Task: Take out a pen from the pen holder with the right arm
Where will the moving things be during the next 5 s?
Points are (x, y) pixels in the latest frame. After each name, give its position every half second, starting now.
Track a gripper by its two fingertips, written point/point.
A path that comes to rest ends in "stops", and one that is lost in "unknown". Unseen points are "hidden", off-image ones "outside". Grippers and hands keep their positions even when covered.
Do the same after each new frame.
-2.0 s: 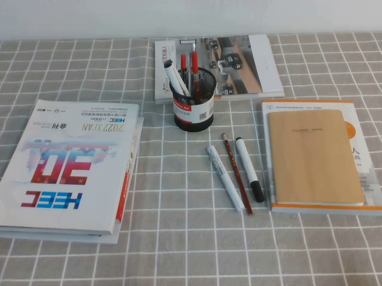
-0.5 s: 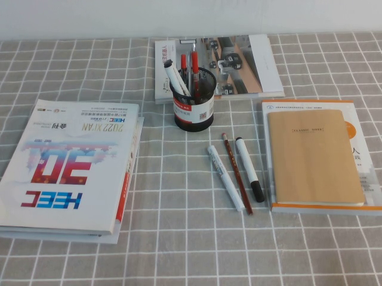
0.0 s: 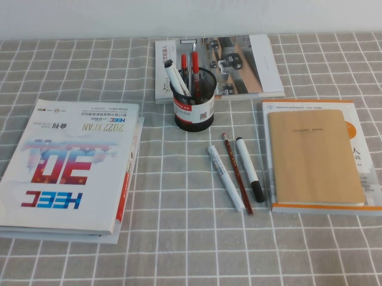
black robot gripper: outside outside (300, 176)/(295, 146) (235, 164)/(256, 129) (181, 140)/(218, 107) (164, 115)/(197, 89) (150, 95)/(181, 75) (155, 93)/(184, 75) (160, 91)/(187, 75) (162, 89)/(187, 75) (164, 88)/(188, 74)

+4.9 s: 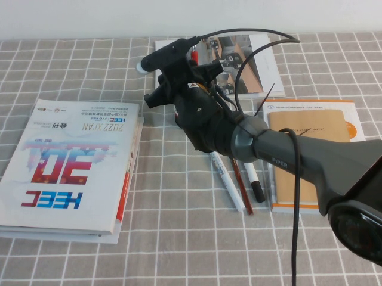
black robot gripper: (164, 88)/(188, 74) (164, 88)/(188, 75) (162, 89)/(183, 77) (163, 84)/(179, 75) (165, 83)/(178, 75) (165, 84)/(177, 77) (166, 84)/(177, 78) (167, 85)/(177, 79) (166, 83)/(176, 78) (165, 79)/(176, 73) (163, 51)/(173, 45)

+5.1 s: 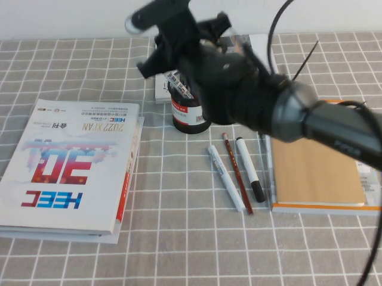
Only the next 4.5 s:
white marker with black cap: hidden (129, 46) (141, 173) (215, 181) stops
black robot gripper: (162, 46)/(173, 41) (121, 35)/(132, 31) (127, 158)/(140, 154) (380, 223)/(381, 212) outside outside outside outside outside outside

